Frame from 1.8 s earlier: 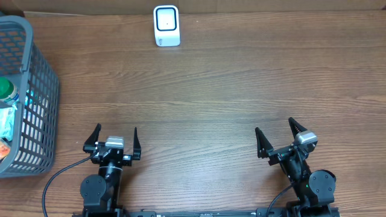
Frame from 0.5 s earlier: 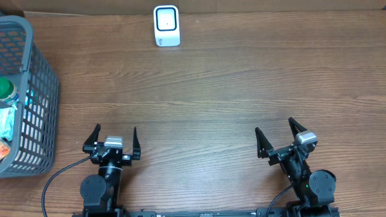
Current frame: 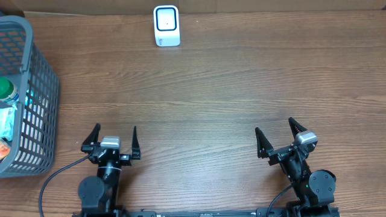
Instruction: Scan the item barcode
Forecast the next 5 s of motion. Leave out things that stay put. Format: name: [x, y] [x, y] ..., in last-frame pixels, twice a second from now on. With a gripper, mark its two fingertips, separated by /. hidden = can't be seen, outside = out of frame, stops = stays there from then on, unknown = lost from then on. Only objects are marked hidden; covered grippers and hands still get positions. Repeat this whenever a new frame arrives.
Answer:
robot's left gripper: [100, 125]/[134, 127] [93, 104]/[131, 110] [92, 71]/[129, 74] [65, 67]/[100, 57] outside outside/[4, 99] outside/[19, 108] [7, 137]/[27, 113] [23, 137]/[39, 118] [34, 126]/[36, 123] [1, 107]/[3, 104]

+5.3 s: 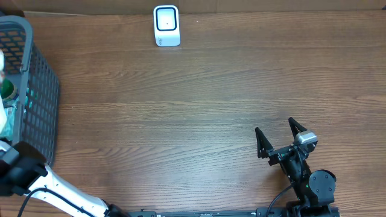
cream paper pouch: [0, 93] [43, 45] [86, 57] [129, 70] [173, 82] [173, 97] [174, 113] stops
robot's left gripper: outside [44, 22]/[47, 21] [178, 65]/[180, 67] [182, 81]/[183, 83] [182, 77]/[184, 79] [182, 103]/[193, 109] [157, 58]/[183, 68] outside/[24, 34] outside/[2, 82] outside/[16, 84] outside/[12, 78]

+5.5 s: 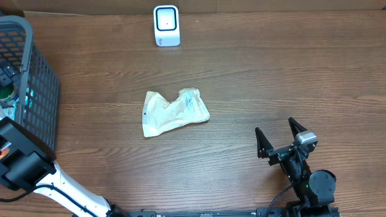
green-lidded jar: [7, 90] [7, 90] [7, 90] [7, 90] [7, 90] hidden [70, 58] [110, 82] [119, 95] [119, 99] [119, 99]
robot's left gripper: outside/[8, 75] outside/[6, 73] outside/[19, 81] [0, 94]/[17, 84] outside outside [64, 62]/[84, 52] [100, 81]/[119, 76] [111, 99]/[127, 95] [106, 103]/[133, 97] [89, 63]/[120, 56]

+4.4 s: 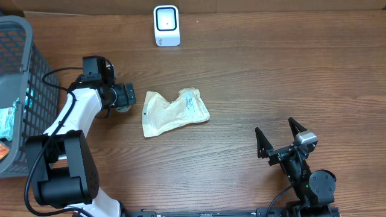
small teal tissue pack: [28, 98] [28, 98] [28, 98] [28, 98] [28, 98] [28, 98] hidden hidden hidden hidden [90, 17]
robot's left gripper: [106, 103]/[132, 97] [95, 73]/[124, 67] [22, 31]/[63, 16] outside outside/[3, 83] outside/[27, 93] [9, 109]/[35, 98] [20, 101]/[41, 93] [35, 98]/[36, 97] outside [102, 19]/[104, 19]

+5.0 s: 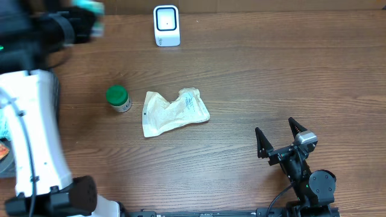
small teal tissue pack: [90, 17] [233, 55] hidden hidden [226, 108] stops
robot's left gripper: [102, 19]/[104, 19] [227, 61]/[229, 62] [249, 92]/[250, 93] [231, 98]/[233, 99] [215, 100]/[235, 108] [194, 56]/[225, 64] outside/[28, 27] outside/[10, 68] outside/[18, 92] outside/[18, 110] [9, 117]/[13, 115]

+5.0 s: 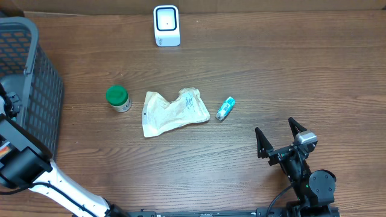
small teal tissue pack: [226, 108] [226, 108] [226, 108] [226, 108] [226, 108] [235, 112] [241, 115] stops
teal crinkled wipes packet: [9, 122] [9, 121] [0, 64] [91, 83] [182, 101] [214, 105] [218, 104] stops
robot's left gripper: [9, 117]/[13, 115] [10, 108]/[10, 108] outside [128, 50]/[128, 50] [204, 85]/[204, 85] [209, 88]/[225, 88] [125, 40]/[144, 35] [2, 83]/[12, 71] outside/[3, 116] outside/[10, 135] outside/[9, 145]

